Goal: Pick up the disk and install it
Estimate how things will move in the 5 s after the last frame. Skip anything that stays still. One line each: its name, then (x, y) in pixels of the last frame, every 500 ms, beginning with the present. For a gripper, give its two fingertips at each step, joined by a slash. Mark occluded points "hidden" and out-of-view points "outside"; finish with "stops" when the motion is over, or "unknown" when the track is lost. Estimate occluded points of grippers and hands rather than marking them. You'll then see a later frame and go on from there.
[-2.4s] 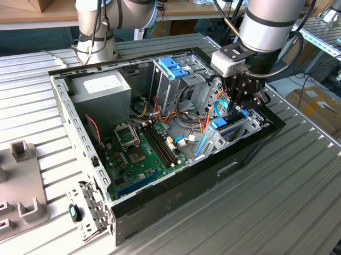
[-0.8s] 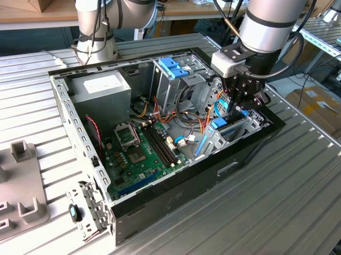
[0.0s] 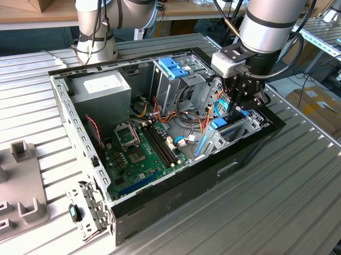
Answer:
gripper: (233, 110)/(235, 111) (233, 110)/(235, 112) (233, 110)/(235, 112) (233, 111)/(234, 112) (232, 111)/(234, 113) (232, 112)/(234, 113) (231, 111)/(234, 114) (229, 109)/(236, 116) (232, 105)/(239, 112) (233, 102)/(241, 109) (233, 102)/(241, 109)

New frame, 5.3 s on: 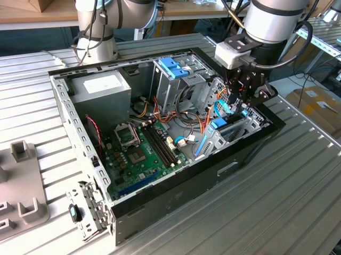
gripper: (233, 102)/(241, 109) (230, 104)/(238, 111) (226, 107)/(233, 114) (224, 108)/(231, 115) (224, 108)/(231, 115) (224, 108)/(232, 115) (227, 107)/(234, 114) (231, 104)/(238, 111) (233, 103)/(240, 110) stops

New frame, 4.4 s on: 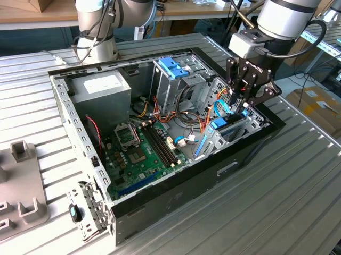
gripper: (233, 103)/(241, 110) (233, 103)/(241, 110) (234, 102)/(241, 109) (235, 102)/(242, 109) (235, 102)/(243, 109) (235, 101)/(243, 108) (236, 99)/(244, 106) (236, 99)/(244, 105) stops

